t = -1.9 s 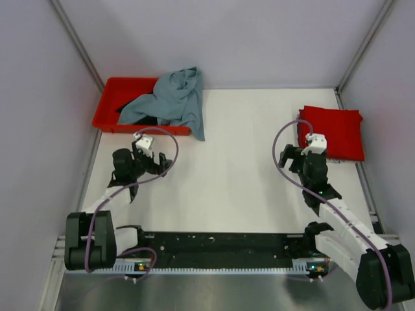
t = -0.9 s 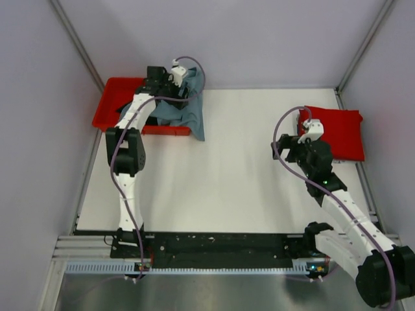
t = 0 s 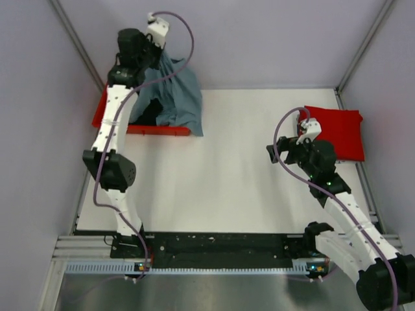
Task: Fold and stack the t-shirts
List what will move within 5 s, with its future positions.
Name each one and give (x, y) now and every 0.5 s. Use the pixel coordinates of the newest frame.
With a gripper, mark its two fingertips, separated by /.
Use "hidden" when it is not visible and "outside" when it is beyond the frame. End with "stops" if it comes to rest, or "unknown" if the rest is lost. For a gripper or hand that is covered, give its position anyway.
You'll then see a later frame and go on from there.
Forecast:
blue-grey t-shirt: (170, 96) (153, 92) (197, 186) (191, 189) (191, 189) (199, 155) (201, 183) (199, 200) (198, 202) (198, 203) (206, 181)
robot's left gripper: (160, 51)/(160, 51) (142, 39)/(142, 39) (186, 122)/(186, 122) (175, 148)/(175, 148) (167, 149)/(167, 149) (165, 146)/(165, 146) (167, 132)/(175, 149) (155, 140)/(165, 152) (182, 168)/(185, 184) (197, 195)/(196, 210) (188, 169)/(188, 169)
robot's right gripper: (268, 146)/(289, 142) (258, 150)/(274, 144) (245, 156)/(259, 146) (223, 179)/(236, 175) (215, 186)/(216, 186) (235, 121)/(235, 121) (227, 137)/(227, 137) (172, 231)/(170, 218) (214, 202)/(223, 189) (225, 208)/(234, 206) (246, 177)/(246, 177)

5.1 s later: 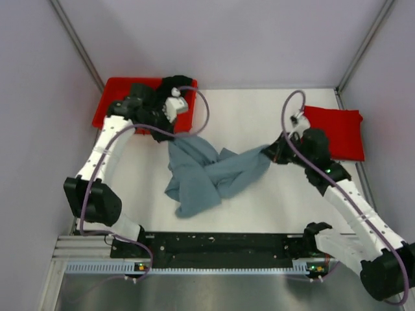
blue-grey t-shirt: (209, 172) (207, 128) (208, 147) (210, 152) (207, 146) (218, 183) (217, 160) (216, 157) (215, 157) (216, 155) (215, 153)
robot's left gripper: (176, 139)/(176, 139) (113, 92)/(113, 92) (83, 91)/(83, 91) (111, 91)/(111, 91) (79, 107)/(79, 107) (123, 113)/(123, 113) (151, 102)/(165, 111) (152, 129)/(160, 149) (154, 200)/(148, 221) (153, 212)/(153, 212) (135, 141)/(135, 141)
robot's right gripper: (262, 150)/(262, 150) (308, 95)/(308, 95) (334, 110)/(334, 110) (311, 106)/(311, 106) (342, 126)/(342, 126) (310, 124)/(311, 124) (280, 119)/(291, 119) (275, 142)/(292, 140) (273, 193)/(280, 178) (282, 191)/(283, 189) (288, 162)/(288, 162)

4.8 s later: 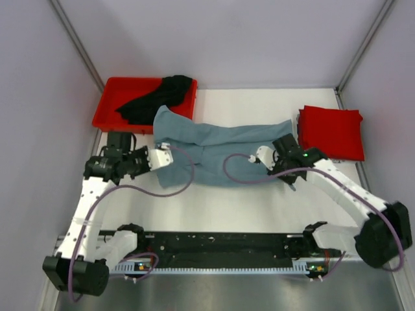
blue-grey t-shirt: (219, 152) (207, 153) (203, 150) (203, 103) (209, 135) (212, 165) (213, 183) (210, 180) (214, 184) (219, 187) (219, 187)
robot's left gripper: (147, 165)/(147, 165) (61, 93)/(61, 93) (70, 74)/(70, 74) (80, 31)/(80, 31) (83, 106)/(83, 106) (119, 157)/(119, 157) (136, 171)/(136, 171) (127, 158)/(127, 158) (127, 174)/(130, 187) (145, 162)/(151, 174) (149, 158)/(157, 166)
robot's right gripper: (285, 178)/(285, 178) (312, 134)/(312, 134) (303, 110)/(303, 110) (330, 68)/(330, 68) (298, 173)/(298, 173) (290, 202)/(290, 202) (290, 197)/(290, 197) (287, 195)/(287, 195) (281, 222)/(272, 208) (305, 141)/(311, 142) (328, 177)/(328, 178)

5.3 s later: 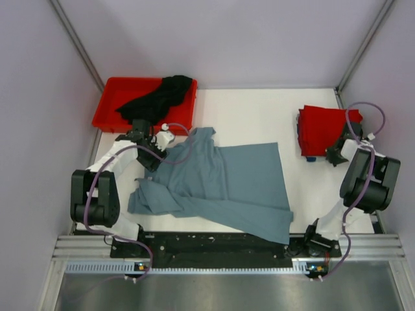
blue-grey t-shirt: (219, 187) (219, 187) (219, 187) (219, 187) (230, 181) (243, 163) (234, 142) (224, 130) (237, 131) (267, 101) (250, 138)
stack of folded shirts with red top: (331, 133) (329, 115) (327, 105) (327, 101) stops
robot's left gripper: (148, 162)/(156, 170) (150, 156)/(158, 164) (149, 153)/(158, 159) (156, 157)/(157, 157) (165, 155)/(165, 155) (171, 119)/(171, 119) (146, 84)/(146, 84) (111, 86)/(111, 86) (122, 68)/(122, 68) (152, 48)/(152, 48) (158, 126)/(158, 126)
robot's right gripper: (329, 160)/(329, 160) (323, 126)/(323, 126) (301, 131)/(311, 139) (261, 141)/(270, 142) (293, 146)/(293, 146) (318, 136)/(318, 136) (341, 99)/(341, 99) (363, 88)/(363, 88) (367, 52)/(367, 52) (405, 43)/(406, 43) (354, 122)/(354, 122)

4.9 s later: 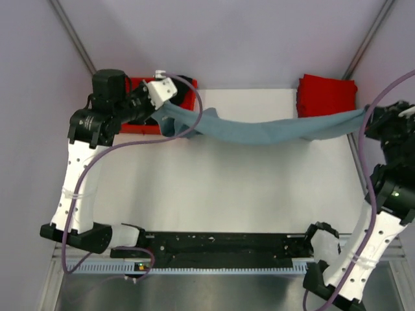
blue-grey t-shirt: (257, 128) (229, 171) (225, 181) (224, 181) (224, 181) (224, 181) (223, 180) (220, 179) stops
robot's left gripper: (158, 103)/(158, 103) (141, 205)/(141, 205) (137, 188)/(138, 202) (187, 167)/(189, 177) (190, 167)/(190, 176) (188, 171)/(188, 171) (181, 161)/(181, 161) (159, 152)/(159, 152) (156, 145)/(156, 145) (154, 149)/(154, 149) (159, 146)/(159, 146)
robot's right gripper: (370, 104)/(370, 104) (314, 173)/(314, 173) (301, 189)/(301, 189) (300, 192)/(300, 192) (300, 192)/(301, 192) (300, 192)/(301, 192) (300, 189)/(300, 189) (297, 181)/(297, 181) (296, 179)/(296, 179) stops

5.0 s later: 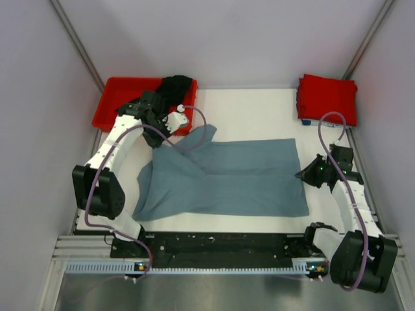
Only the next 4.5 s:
blue-grey t-shirt: (220, 178) (222, 159) (236, 124) (236, 150) (274, 121) (297, 83) (262, 98) (255, 154) (257, 159) (265, 161)
robot's left gripper: (159, 146)/(159, 146) (157, 101)/(157, 101) (89, 51)/(89, 51) (81, 45)/(81, 45) (170, 16)/(170, 16) outside (164, 50)/(164, 50) (160, 157)/(160, 157) (168, 149)/(168, 149) (220, 112)/(220, 112)
robot's right gripper: (297, 176)/(297, 176) (311, 133)/(311, 133) (365, 85)/(366, 85) (374, 96)/(374, 96) (372, 40)/(372, 40) outside (327, 140)/(327, 140) (297, 200)/(298, 200) (297, 206)/(297, 206) (314, 204)/(314, 204)

